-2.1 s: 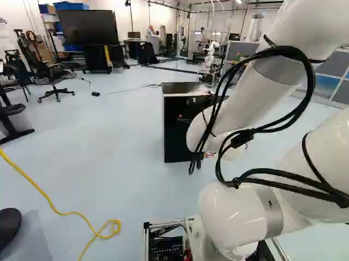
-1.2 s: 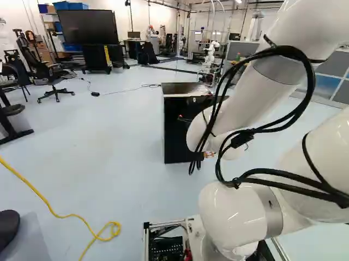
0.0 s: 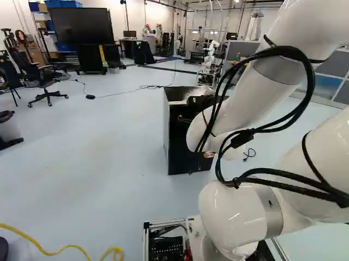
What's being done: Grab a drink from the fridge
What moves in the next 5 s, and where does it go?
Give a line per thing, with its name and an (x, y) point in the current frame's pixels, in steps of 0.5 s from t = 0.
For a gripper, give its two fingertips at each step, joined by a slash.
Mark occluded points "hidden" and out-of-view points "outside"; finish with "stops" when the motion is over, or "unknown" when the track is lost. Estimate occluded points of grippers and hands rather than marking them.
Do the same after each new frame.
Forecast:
black mini fridge door: (196, 139) (201, 141) stops
robot's right gripper: (180, 117)/(204, 116) (180, 117)/(204, 116) (180, 117)/(204, 116) (180, 117)/(204, 116) (177, 116)/(200, 116) (174, 114)/(198, 116) (173, 113)/(196, 116) (172, 112)/(195, 116) (173, 111)/(194, 116) (173, 107)/(193, 113) (172, 107)/(191, 114)

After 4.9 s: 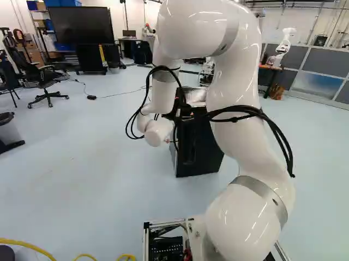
black mini fridge door: (202, 142) (202, 142) (202, 142) (202, 142) (202, 142) (203, 143) (204, 146) (206, 149) (207, 152) (208, 153) (209, 154)
robot's right gripper: (172, 107)/(191, 114) (175, 110)/(192, 118) (176, 111)/(194, 119) (176, 111)/(193, 118) (177, 110)/(194, 118) (180, 110)/(197, 118) (183, 112)/(201, 119) (184, 116)/(203, 123) (184, 120)/(204, 126) (185, 120)/(205, 126) (190, 121)/(211, 127)

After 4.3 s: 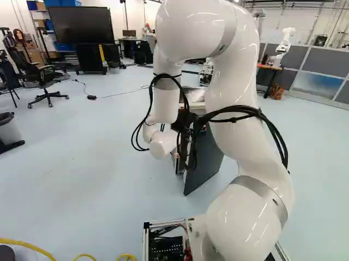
black mini fridge door: (207, 152) (209, 154) (210, 155) (212, 157) (220, 158) (229, 159) (237, 160) (245, 158) (253, 156) (255, 155) (257, 154)
robot's right gripper: (184, 120)/(205, 126) (188, 120)/(208, 127) (195, 122)/(216, 129) (206, 126)/(228, 134) (220, 132)/(244, 142) (236, 138)/(260, 151) (252, 141)/(275, 159) (264, 140)/(282, 160) (275, 139)/(289, 159) (280, 138)/(292, 158) (272, 137)/(289, 156)

